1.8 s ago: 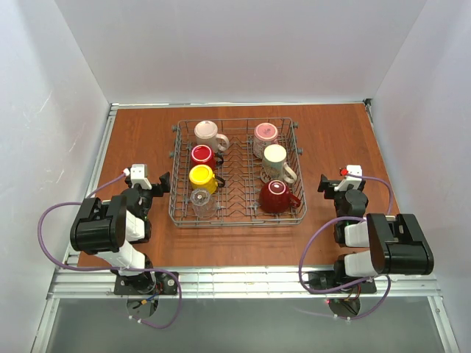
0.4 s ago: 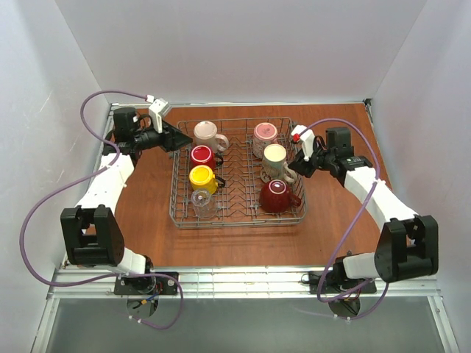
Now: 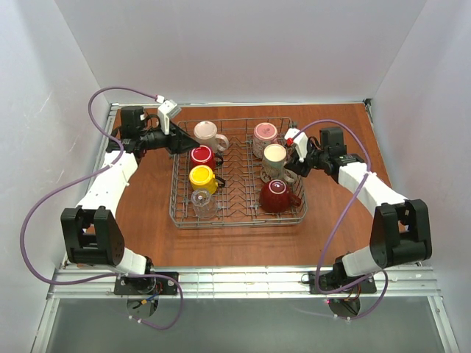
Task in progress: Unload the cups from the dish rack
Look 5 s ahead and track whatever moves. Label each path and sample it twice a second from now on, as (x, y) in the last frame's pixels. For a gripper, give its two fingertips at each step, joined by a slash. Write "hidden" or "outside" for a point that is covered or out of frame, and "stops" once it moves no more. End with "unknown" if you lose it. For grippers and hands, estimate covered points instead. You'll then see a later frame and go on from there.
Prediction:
cream and green floral mug: (277, 163) (276, 163) (275, 163) (274, 152) (274, 141) (269, 130) (258, 119) (247, 107) (240, 102) (237, 108) (220, 96)
robot's left gripper: (191, 145)/(200, 146) (193, 146)/(201, 147) (193, 147)/(202, 148) (195, 147)/(204, 148) (200, 147)/(208, 147) (212, 130)/(215, 125) (223, 113)/(222, 105) (222, 112)/(220, 104) (223, 109)/(223, 108) (224, 112)/(224, 112) (219, 104)/(219, 104)
robot's right gripper: (287, 166)/(292, 157) (286, 173)/(291, 165) (287, 171)/(288, 170) (288, 169)/(289, 168) (288, 163)/(289, 161) (279, 131)/(281, 130) (254, 124)/(255, 123) (248, 122)/(249, 122) (240, 118)/(241, 117) (235, 123)/(237, 122) (239, 127)/(250, 120)

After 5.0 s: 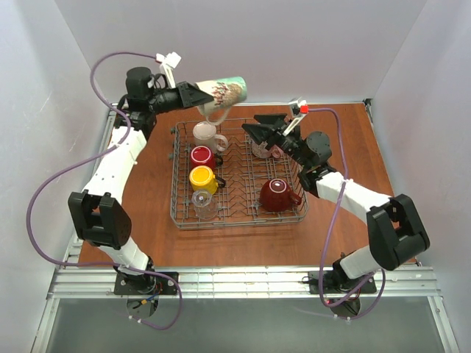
cream and green floral mug: (220, 96) (186, 117) (153, 139) (137, 149) stops
pink patterned mug: (265, 140) (265, 140) (265, 140) (265, 140) (265, 140) (265, 140) (265, 140) (265, 140) (264, 140) (260, 136) (249, 121)
robot's left gripper: (214, 100)/(214, 100) (166, 115)/(166, 115) (130, 141)/(130, 141) (135, 158)/(135, 158) (135, 161)/(135, 161) (131, 152)/(139, 158) (122, 127)/(145, 140) (140, 118)/(164, 125) (147, 122)/(169, 127) (157, 123)/(174, 125) (186, 122)/(195, 121)
robot's right gripper: (241, 125)/(252, 117) (249, 133)/(265, 123) (252, 138)/(269, 125) (252, 144)/(269, 130) (251, 144)/(268, 130) (252, 145)/(272, 130) (278, 142)/(292, 134) (273, 145)/(282, 139) (275, 151)/(277, 150) (277, 151)/(277, 150) (267, 131)/(268, 130)

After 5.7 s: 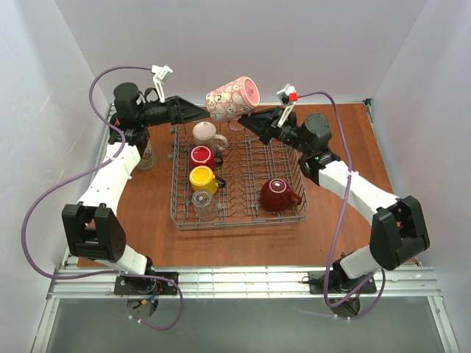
pink patterned mug: (232, 100) (225, 105) (220, 104) (201, 107) (151, 139) (144, 185) stops
robot's left gripper: (209, 119)/(210, 112) (211, 117)/(209, 113) (211, 118)/(211, 118) (199, 110)/(199, 110) (149, 155)/(149, 155) (142, 197)/(142, 197) (143, 196)/(143, 196) (138, 185)/(146, 191) (143, 154)/(157, 160) (171, 149)/(185, 154) (177, 154)/(189, 158)
robot's right gripper: (238, 119)/(239, 119) (230, 124)/(230, 124) (226, 126)/(227, 125) (226, 133)/(236, 122) (233, 137)/(247, 121) (235, 145)/(250, 130) (237, 146)/(252, 131) (238, 146)/(255, 130) (238, 134)/(252, 120) (279, 182)/(290, 162) (293, 193)/(296, 179)

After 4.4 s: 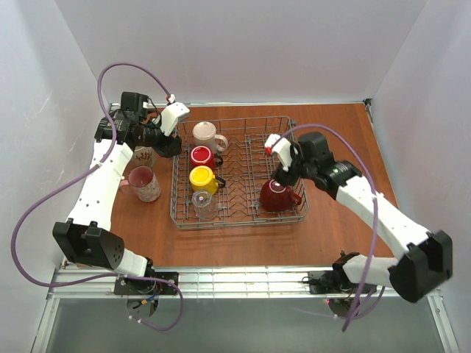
wide dark red cup: (278, 196) (278, 196) (278, 196) (278, 195) (277, 194) (276, 192) (267, 155) (253, 124) (242, 117) (232, 118) (222, 118)
robot's left gripper: (168, 149)/(182, 154) (177, 153)/(189, 157) (176, 153)/(189, 158) (177, 152)/(189, 157) (177, 153)/(189, 158) (177, 152)/(189, 157) (191, 141)/(202, 144) (216, 125)/(221, 122) (228, 122)/(230, 118) (231, 126)/(231, 126) (227, 129)/(227, 129)
robot's right gripper: (275, 176)/(286, 157) (293, 191)/(296, 177) (295, 197)/(297, 183) (295, 198)/(297, 187) (294, 195)/(295, 192) (295, 193)/(295, 192) (290, 172)/(290, 171) (267, 131)/(267, 131) (246, 135)/(247, 134) (237, 136)/(238, 135) (232, 142)/(241, 127)

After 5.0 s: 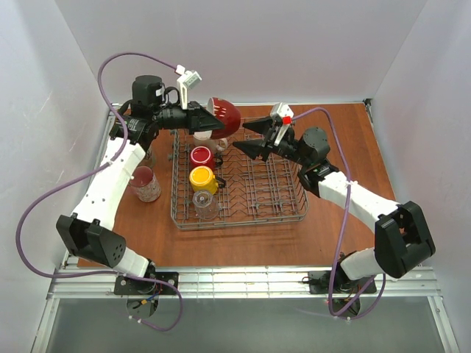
wide dark red cup: (222, 118) hidden (92, 159) (98, 176) (104, 193) stops
yellow mug with black handle: (205, 180) (205, 180) (205, 180) (205, 180) (205, 180) (205, 180) (205, 180) (205, 180) (205, 180) (206, 169) (207, 151)
robot's left gripper: (224, 128)/(224, 128) (162, 143)/(162, 143) (111, 164)/(111, 164) (112, 193)/(112, 193) (118, 203)/(118, 203) (115, 202)/(121, 200) (108, 190)/(117, 188) (100, 162)/(110, 160) (123, 145)/(132, 143) (130, 144)/(138, 142) (140, 142)/(148, 141)
robot's right gripper: (232, 143)/(241, 126) (236, 151)/(246, 131) (238, 159)/(247, 139) (239, 161)/(249, 142) (240, 161)/(250, 141) (240, 161)/(251, 142) (240, 154)/(251, 138) (219, 175)/(222, 162) (217, 183)/(219, 171) (219, 182)/(219, 181) (220, 179)/(220, 179)

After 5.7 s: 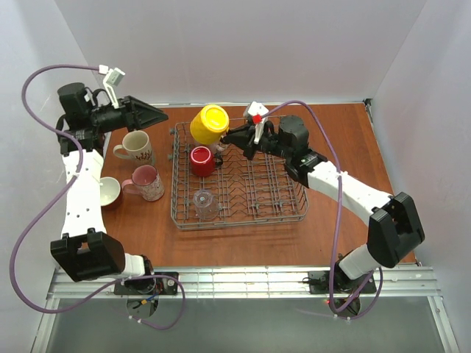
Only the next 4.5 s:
yellow mug with black handle: (210, 125) (211, 112) (210, 109) (208, 111) (203, 117) (181, 140) (160, 163) (143, 186) (146, 211) (145, 228)
robot's left gripper: (167, 120)/(169, 116) (183, 118)/(183, 112) (195, 120)/(193, 112) (195, 118)/(194, 116) (198, 121)/(198, 121) (194, 115)/(194, 115) (152, 168)/(152, 168) (139, 203)/(139, 203) (140, 227)/(140, 227) (136, 241)/(136, 241)
robot's right gripper: (225, 136)/(225, 136) (224, 127)/(224, 127) (223, 124)/(223, 124) (217, 127)/(217, 126) (215, 129)/(215, 129) (215, 143)/(222, 133) (222, 148)/(229, 136) (224, 150)/(231, 138) stops

